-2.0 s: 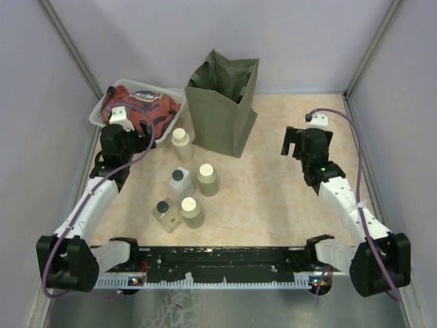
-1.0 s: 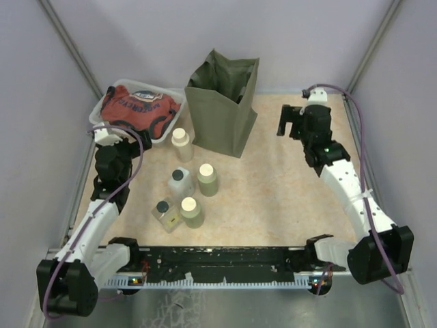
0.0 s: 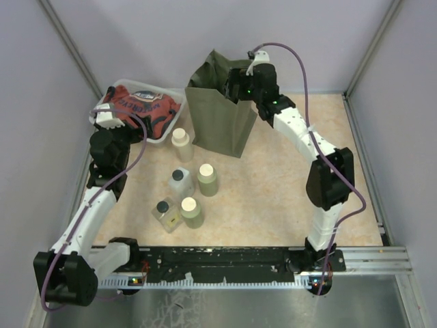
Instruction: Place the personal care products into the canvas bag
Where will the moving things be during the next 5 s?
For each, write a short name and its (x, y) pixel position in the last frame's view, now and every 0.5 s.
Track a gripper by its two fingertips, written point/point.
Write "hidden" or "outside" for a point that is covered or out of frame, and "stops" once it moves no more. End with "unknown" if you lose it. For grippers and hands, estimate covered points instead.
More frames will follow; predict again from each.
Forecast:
olive green canvas bag: (222, 105) (224, 106) (233, 113) (255, 140) (263, 159) stops
cream bottle: (182, 145) (182, 145) (182, 145) (182, 145) (182, 145) (182, 145) (183, 145) (184, 143) (191, 130) (207, 111) (249, 124)
robot's left gripper: (126, 120)/(149, 116) (127, 121)/(149, 117) (129, 122)/(151, 118) (137, 121)/(159, 120) (158, 126)/(180, 128) (167, 132)/(187, 134) (172, 136)/(191, 139) (177, 139)/(192, 141) (181, 111)/(195, 115) (204, 96)/(209, 109) (251, 108)/(255, 121)
robot's right gripper: (223, 87)/(246, 87) (234, 96)/(256, 93) (261, 119)/(267, 118) (282, 136)/(287, 135) (283, 150)/(293, 148) (286, 152)/(296, 150) (286, 152)/(298, 150) (287, 152)/(299, 150) (287, 153)/(298, 151) (285, 152)/(293, 150) (283, 153)/(290, 151)

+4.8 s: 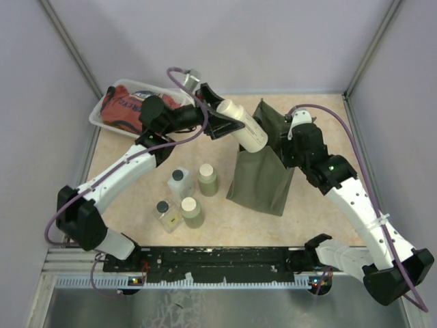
olive green canvas bag: (265, 161) (265, 161) (265, 162) (266, 163) (268, 165) (268, 167) stops
cream bottle: (244, 126) (260, 118) (271, 128) (277, 140) (277, 149) hidden hidden hidden hidden hidden hidden
robot's left gripper: (241, 109)/(243, 122) (259, 102)/(265, 116) (275, 117)/(284, 131) (277, 121)/(288, 135) (278, 141)/(288, 155) (274, 139)/(288, 156) (270, 134)/(283, 152) (222, 115)/(245, 131) (196, 149)/(217, 161) (201, 169)/(220, 180) (203, 179)/(216, 186)
robot's right gripper: (283, 152)/(291, 151) (284, 153)/(289, 152) (287, 154)/(290, 153) (294, 154)/(296, 154) stops

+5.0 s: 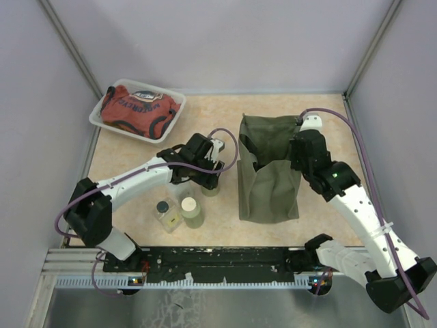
green bottle with cream cap: (209, 180) (214, 165) (203, 114) (250, 122) (258, 122) (268, 122) (264, 133) (261, 145) (265, 150) (268, 154) (270, 157)
robot's left gripper: (202, 178)/(216, 186) (205, 160)/(220, 168) (190, 110)/(207, 123) (243, 113)/(255, 126) (252, 111)/(262, 126) (263, 112)/(272, 128) (262, 125)/(271, 138) (252, 132)/(263, 144) (256, 140)/(268, 152) (256, 138)/(271, 154) (224, 85)/(246, 108)

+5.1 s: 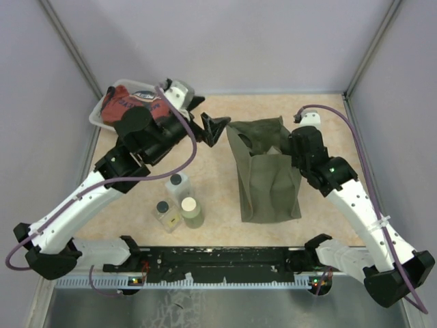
white bottle with dark cap: (179, 187) (179, 187) (179, 187) (179, 187) (186, 175) (196, 160) (222, 128) (256, 131) (273, 147) (275, 152) (277, 156)
robot's left gripper: (206, 99)/(230, 117) (180, 150)/(204, 159) (158, 163)/(183, 167) (171, 179)/(194, 185) (175, 191)/(186, 193) (180, 170)/(192, 174) (210, 124)/(221, 131) (246, 122)/(254, 130) (267, 144)/(272, 155) (273, 153)/(277, 164) (275, 155)/(279, 166)
robot's right gripper: (300, 152)/(301, 152) (303, 152)/(304, 152) (305, 154)/(306, 154) (306, 154)/(306, 154) (306, 154)/(306, 154) (306, 155)/(307, 155) (306, 155)/(307, 155) (306, 155)/(307, 155) (307, 156)/(308, 156) (309, 158)/(310, 158) (312, 159)/(312, 159)

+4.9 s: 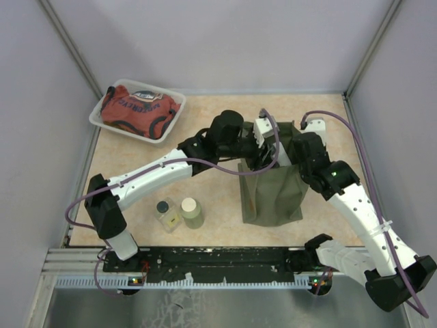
white bottle with dark cap: (277, 155) (278, 159) (276, 165) (275, 164) (273, 163) (272, 163) (263, 161) hidden hidden hidden hidden
robot's left gripper: (275, 155)/(280, 166) (278, 159)/(282, 170) (272, 168)/(277, 179) (267, 166)/(273, 177) (270, 162)/(278, 176) (270, 164)/(276, 175) (263, 149)/(270, 161) (256, 155)/(263, 166) (263, 156)/(270, 167) (262, 146)/(276, 166) (222, 144)/(241, 163)

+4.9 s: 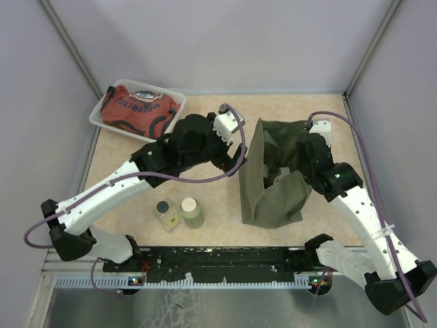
green bottle with cream cap: (192, 213) (192, 213) (192, 213) (192, 213) (193, 213) (194, 216) (196, 216) (219, 193) (254, 160) (280, 138) (285, 146)
clear square bottle with yellow label: (167, 215) (167, 215) (167, 215) (167, 215) (167, 215) (158, 224) stops
robot's left gripper: (228, 139)/(247, 159) (201, 158)/(222, 173) (188, 193)/(210, 204) (186, 203)/(208, 212) (191, 199)/(210, 207) (180, 215)/(202, 223) (180, 217)/(198, 223) (209, 187)/(222, 198) (243, 146)/(253, 165) (268, 128)/(280, 145) (277, 135)/(287, 150)

